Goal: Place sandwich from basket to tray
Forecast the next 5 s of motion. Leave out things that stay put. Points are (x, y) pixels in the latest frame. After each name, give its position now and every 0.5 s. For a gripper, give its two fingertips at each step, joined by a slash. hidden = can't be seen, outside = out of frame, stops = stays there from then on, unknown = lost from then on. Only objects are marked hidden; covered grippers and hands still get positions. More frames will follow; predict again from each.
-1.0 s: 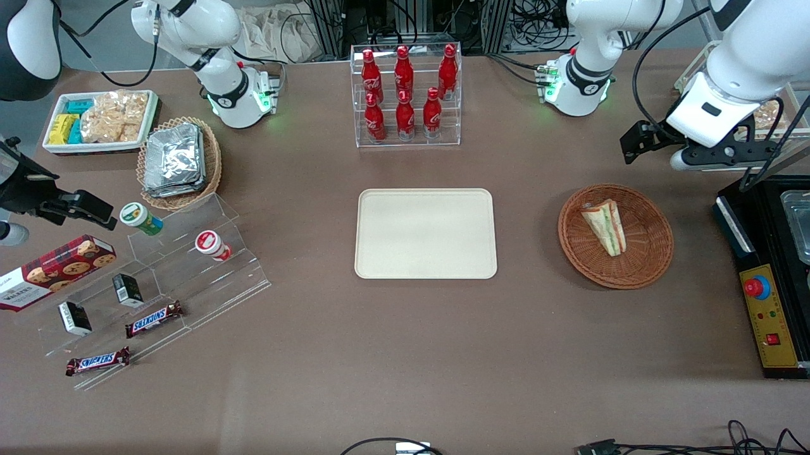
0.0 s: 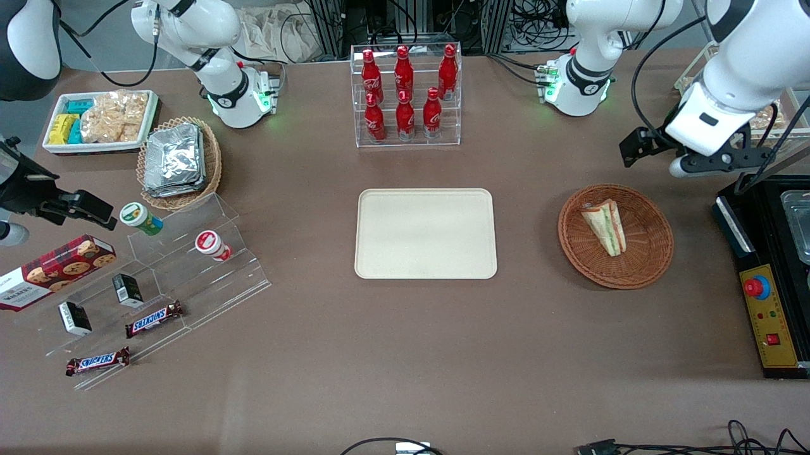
wrapped triangular sandwich: (606, 226) (606, 226) (606, 226) (606, 226) (606, 226) (606, 226) (606, 226) (613, 220) (657, 181) (663, 164) (577, 166)
gripper: (628, 163)/(676, 158) (627, 192)/(666, 178) (622, 202)/(655, 186) (602, 223)/(632, 209) (595, 228)/(624, 214) (597, 227)/(619, 217) (603, 225)/(611, 221) (608, 220)/(613, 217) (658, 175)/(665, 173) (665, 153)/(673, 152) (570, 149)/(578, 147)

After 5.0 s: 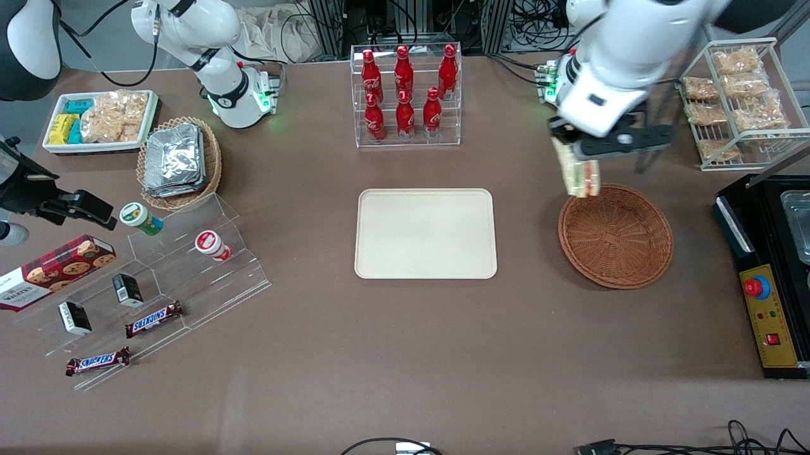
wrapped triangular sandwich: (577, 166) (518, 189) (466, 212) (467, 228) stops
gripper: (570, 149)/(578, 147) (486, 161)/(494, 160) (462, 201)/(468, 201) (465, 221)/(471, 221) (464, 225)/(469, 225) (454, 226)/(480, 223) (450, 226)/(483, 222) (464, 224)/(499, 217) (534, 191)/(581, 181) (637, 179)/(685, 172) (645, 170)/(694, 164)

